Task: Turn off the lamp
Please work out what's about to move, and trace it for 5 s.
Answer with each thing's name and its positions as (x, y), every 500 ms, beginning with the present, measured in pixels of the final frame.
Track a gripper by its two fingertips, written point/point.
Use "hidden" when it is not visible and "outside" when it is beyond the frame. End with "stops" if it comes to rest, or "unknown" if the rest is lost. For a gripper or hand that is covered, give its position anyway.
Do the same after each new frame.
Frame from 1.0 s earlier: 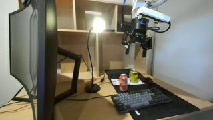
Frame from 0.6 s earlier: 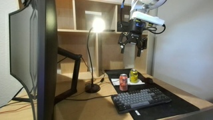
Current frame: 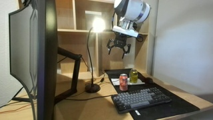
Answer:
gripper: (122, 58)/(110, 54) (118, 62)/(107, 59) (115, 68)/(104, 65) (114, 69)/(104, 66) (109, 72)/(100, 70) (110, 74)/(100, 71) (108, 75)/(100, 72) (107, 76)/(98, 73) (106, 78)/(98, 74) (105, 78)/(97, 75) (105, 80)/(97, 77)

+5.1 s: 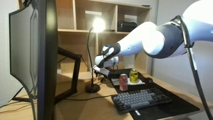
gripper: (105, 80)/(97, 77) (103, 81)/(97, 79) (102, 81)/(97, 79) (102, 81)/(98, 79) (102, 80)/(99, 79) (102, 80)/(100, 79) (101, 80)/(99, 79) (103, 80)/(99, 79) (106, 80)/(99, 78) (104, 80)/(101, 79) (103, 80)/(102, 79)

